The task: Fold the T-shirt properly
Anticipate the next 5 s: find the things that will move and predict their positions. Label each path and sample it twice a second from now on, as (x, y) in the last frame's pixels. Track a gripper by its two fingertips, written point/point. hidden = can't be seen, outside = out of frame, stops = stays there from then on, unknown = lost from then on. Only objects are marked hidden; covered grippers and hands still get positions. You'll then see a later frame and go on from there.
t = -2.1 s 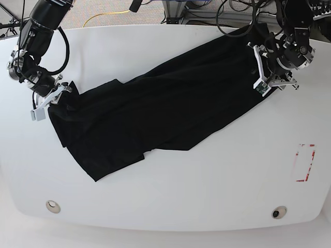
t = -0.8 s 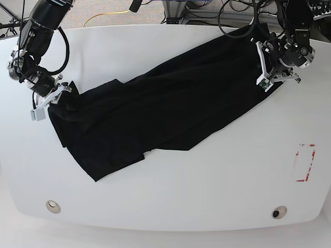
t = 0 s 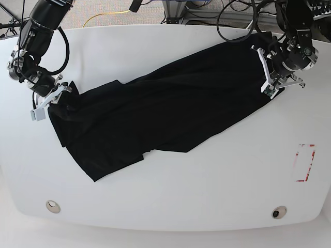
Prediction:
black T-shirt: (162, 105) (162, 106) (162, 106) (162, 106) (162, 108) (162, 111) (161, 114) (164, 138) (169, 162) (173, 201) (170, 208)
robot's left gripper: (264, 82)/(263, 81) (263, 85)/(263, 84) (262, 85)/(262, 85) (268, 89)/(256, 81) (255, 90)/(243, 82) (251, 88)/(250, 87) (265, 108)/(265, 107) (270, 141)/(269, 141) (288, 194)/(287, 194) outside outside
robot's right gripper: (76, 112)/(75, 111) (75, 112)/(75, 112) (77, 110)/(76, 110) (77, 110)/(76, 110) (77, 110)/(76, 110) (76, 110)/(76, 110) (74, 111)/(74, 111) (73, 131)/(73, 131) (59, 185)/(58, 185) (33, 247)/(32, 247) outside

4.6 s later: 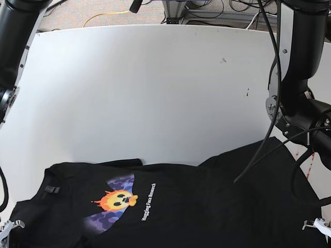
black T-shirt: (176, 206) (168, 208) (133, 198) (84, 182) (93, 176) (118, 174) (119, 175) (106, 176) (102, 176) (100, 177) (99, 177)
robot's left gripper: outside outside outside outside (324, 217)/(324, 217) outside outside (269, 161)/(253, 155) (208, 147)/(195, 141) (189, 143)/(177, 140) (205, 149)/(193, 145)

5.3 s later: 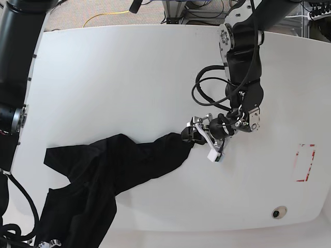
black T-shirt: (99, 177) (98, 177) (98, 177) (97, 178) (116, 179) (145, 184) (160, 192) (175, 201) (177, 204) (184, 208) (177, 211)
robot's left gripper: (197, 146)/(185, 143) (182, 146)/(171, 144) (186, 153)/(179, 154) (186, 155)/(186, 155) (235, 168)/(235, 168) (291, 204)/(291, 204) outside outside outside outside outside
robot's right gripper: outside outside outside outside outside outside outside (44, 247)/(43, 247) outside outside outside

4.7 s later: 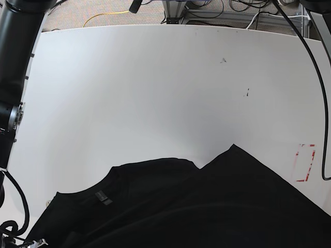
black T-shirt: (186, 210) (171, 211) (158, 184) (158, 141) (161, 115) (166, 103) (168, 96) (168, 91) stops
robot's left gripper: outside outside outside outside (323, 108)/(323, 108) (322, 93)/(322, 93) (325, 95)/(325, 95) (328, 95)/(327, 95) (329, 99)/(328, 99) (330, 100)/(330, 100) outside/(330, 103)
robot's right gripper: outside outside (19, 227)/(18, 227) (30, 161)/(29, 162) (38, 107)/(37, 107) (48, 77)/(47, 77) (52, 61)/(51, 61) (67, 61)/(45, 62) (68, 75)/(48, 78) (88, 121)/(66, 124) (107, 142)/(86, 143)

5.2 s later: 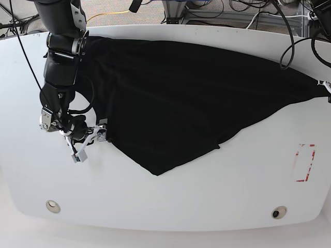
black T-shirt: (170, 91) (170, 91) (170, 97) (168, 141) (176, 177) (197, 201) (145, 190) (130, 160) (127, 154) stops
robot's left gripper: outside outside/(330, 104) (328, 107)/(328, 107) (328, 147)/(327, 147) outside outside outside (321, 160)/(320, 159) (260, 137)/(248, 131) (217, 136)/(204, 132) (199, 137)/(188, 135)
robot's right gripper: (114, 142)/(94, 143) (138, 141)/(122, 144) (122, 138)/(122, 139) (88, 185)/(87, 185) outside outside (17, 234)/(16, 234) (40, 158)/(40, 158) (51, 139)/(50, 139) stops

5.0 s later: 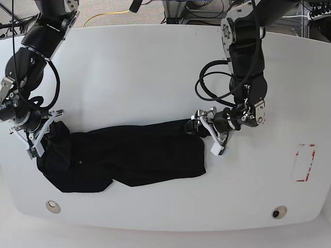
black T-shirt: (127, 154) (130, 155) (150, 167) (171, 187) (185, 203) (175, 203) (164, 192) (155, 167) (153, 144) (162, 126) (171, 107)
robot's left gripper: (199, 137)/(188, 135) (210, 140)/(209, 140) (252, 174)/(251, 173) (321, 221)/(320, 221) outside outside (326, 238)/(325, 238) (309, 203)/(308, 203) (299, 148)/(298, 147) (304, 107)/(303, 107) (311, 87)/(310, 87)
robot's right gripper: (52, 137)/(51, 137) (52, 137)/(51, 137) (46, 164)/(45, 164) (37, 218)/(37, 219) outside outside outside (26, 209)/(26, 209) (35, 154)/(34, 155) (48, 101)/(47, 101) (58, 69)/(57, 70)

